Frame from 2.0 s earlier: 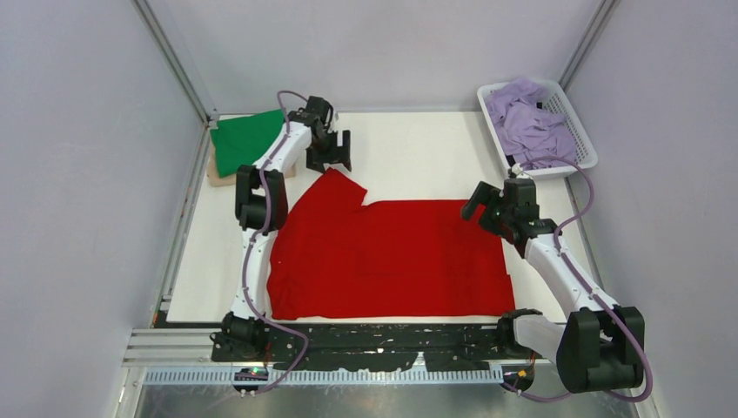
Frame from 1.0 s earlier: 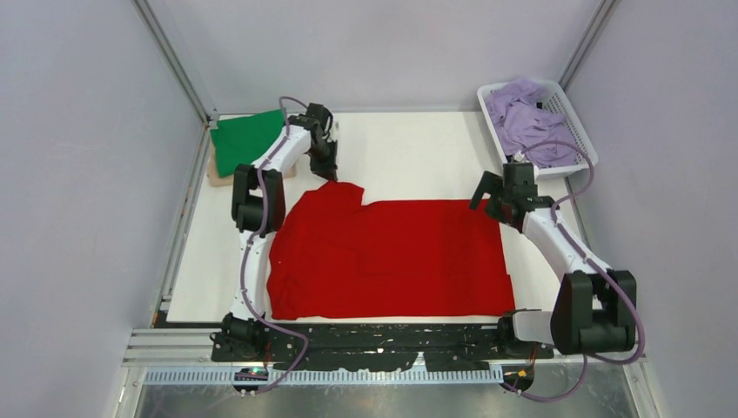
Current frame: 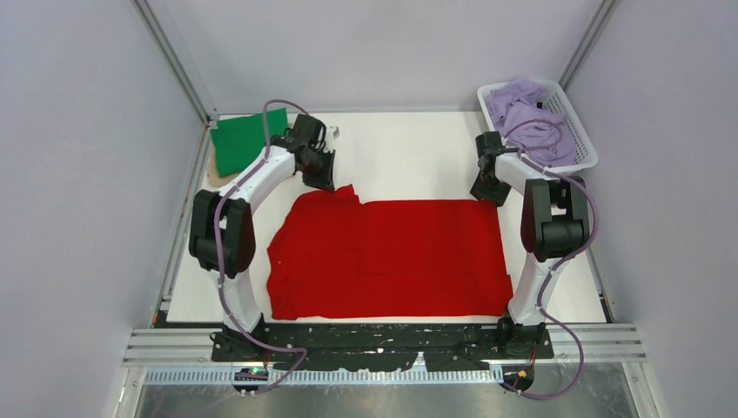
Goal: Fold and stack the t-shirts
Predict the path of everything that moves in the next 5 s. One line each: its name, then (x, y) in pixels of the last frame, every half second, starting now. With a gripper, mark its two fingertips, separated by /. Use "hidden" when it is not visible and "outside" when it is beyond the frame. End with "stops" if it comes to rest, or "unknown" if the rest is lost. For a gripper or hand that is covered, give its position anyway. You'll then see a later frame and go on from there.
red t-shirt: (386, 256) (389, 259) (390, 266) (392, 274) (392, 276) (392, 276) (392, 277) (394, 282) (395, 281) (396, 279) (408, 250)
robot's left gripper: (332, 190)/(333, 190) (327, 202)/(328, 202) (317, 221)/(318, 222) (310, 256)/(310, 256) (301, 300)/(331, 305) (318, 265)/(351, 268) (330, 287)/(361, 293) (336, 300)/(366, 316) (338, 309)/(368, 328) (321, 278)/(350, 267) (341, 204)/(362, 181)
robot's right gripper: (482, 200)/(496, 206) (488, 209)/(489, 210) (491, 219)/(492, 220) (496, 227)/(497, 227) (490, 251)/(523, 261) (471, 231)/(503, 242) (465, 230)/(497, 239) (465, 231)/(496, 240) (464, 231)/(495, 239) (444, 232)/(472, 238) (440, 241)/(468, 247)

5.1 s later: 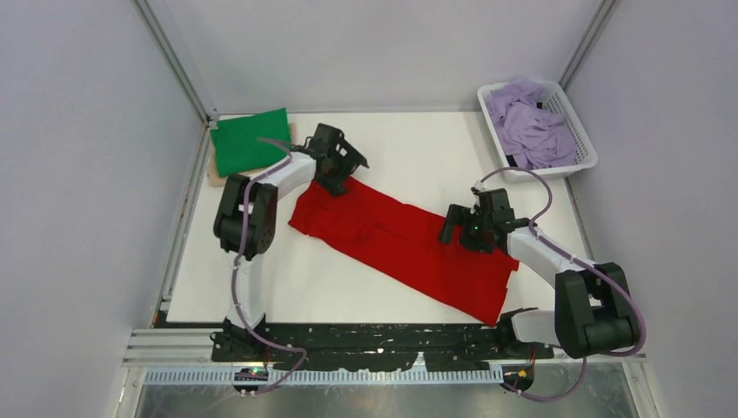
red t-shirt: (411, 245) (397, 234) (393, 226) (390, 219) (389, 217) (389, 217) (389, 219) (387, 213) (385, 202) (383, 191) (382, 185)
robot's left gripper: (349, 190)/(367, 167) (386, 159)/(395, 132) (403, 144)/(406, 117) (383, 128)/(394, 104) (357, 173)/(381, 169) (335, 298)/(358, 298) (354, 308)/(369, 308) (365, 311)/(366, 311) (369, 275)/(369, 275) (360, 223)/(361, 223) (346, 187)/(347, 186)
robot's right gripper: (437, 240)/(465, 247) (392, 271)/(416, 268) (377, 289)/(396, 281) (400, 253)/(426, 245) (438, 270)/(463, 274) (439, 290)/(449, 292) (440, 299)/(441, 299) (435, 297)/(436, 297) (425, 267)/(426, 267) (413, 215)/(414, 215) (411, 184)/(412, 185)

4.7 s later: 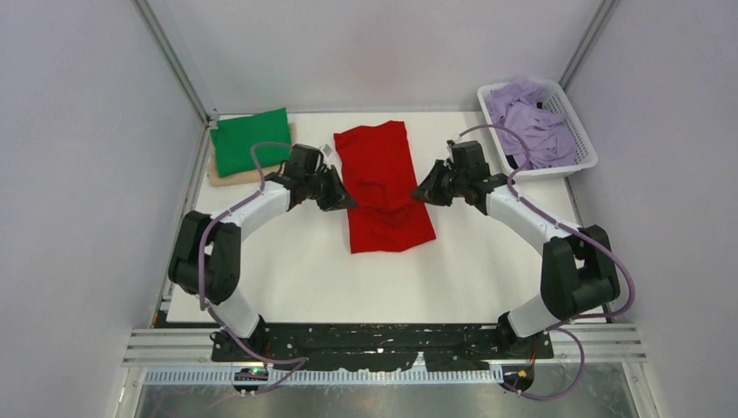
robot's left gripper: (355, 205)/(355, 204) (343, 181)/(344, 181) (346, 177)/(352, 173) (332, 177)/(354, 164) (314, 233)/(339, 220) (318, 230)/(342, 217) (335, 234)/(355, 225) (343, 231)/(357, 226) (349, 233)/(357, 230) (346, 245)/(347, 245) (344, 267)/(344, 267)
robot's right gripper: (413, 196)/(414, 197) (410, 179)/(411, 179) (408, 172)/(411, 173) (408, 164)/(431, 174) (368, 204)/(392, 204) (361, 157)/(385, 159) (421, 180)/(445, 187) (422, 216)/(437, 223) (418, 218)/(428, 223) (424, 232)/(425, 232) (422, 248)/(423, 248)

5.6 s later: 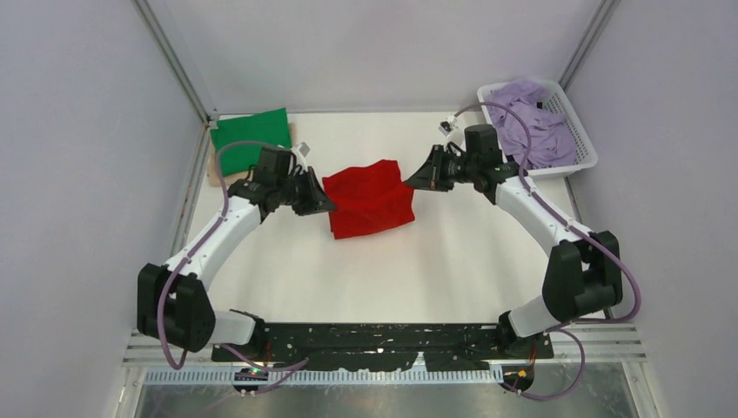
red t-shirt: (369, 200) (366, 196) (366, 192) (366, 192) (366, 192) (366, 192) (366, 192) (367, 192) (368, 191) (345, 189) (317, 171)
robot's left gripper: (333, 208)/(334, 207) (325, 179)/(326, 179) (326, 180)/(327, 179) (317, 176)/(342, 162) (329, 174)/(351, 160) (328, 178)/(351, 162) (314, 191)/(339, 175) (326, 206)/(347, 193) (339, 196)/(341, 196) (319, 186)/(321, 186) (286, 139)/(287, 140)
robot's right gripper: (407, 185)/(408, 185) (399, 158)/(399, 158) (397, 161)/(399, 162) (389, 155)/(409, 164) (366, 146)/(379, 158) (370, 150)/(384, 166) (382, 150)/(400, 158) (403, 185)/(423, 192) (420, 182)/(440, 189) (436, 178)/(458, 184) (442, 178)/(467, 183)

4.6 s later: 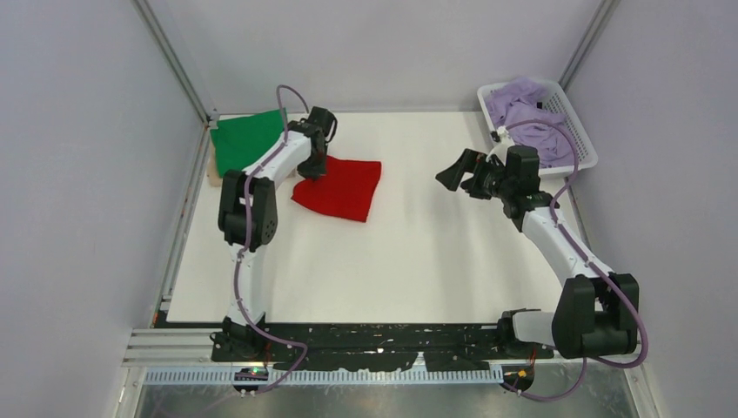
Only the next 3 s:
red t-shirt: (339, 188) (312, 167) (284, 146) (266, 135) (261, 141) stops
robot's left gripper: (310, 179)/(311, 179) (283, 126)/(284, 126) (257, 108)/(258, 108) (238, 112)/(239, 112) (205, 129)/(234, 122) (220, 135)/(251, 121) (281, 226)/(311, 218)
robot's right gripper: (437, 178)/(460, 184) (444, 178)/(469, 183) (447, 177)/(474, 183) (448, 177)/(474, 183) (448, 177)/(475, 182) (452, 179)/(479, 184) (458, 202)/(485, 208)

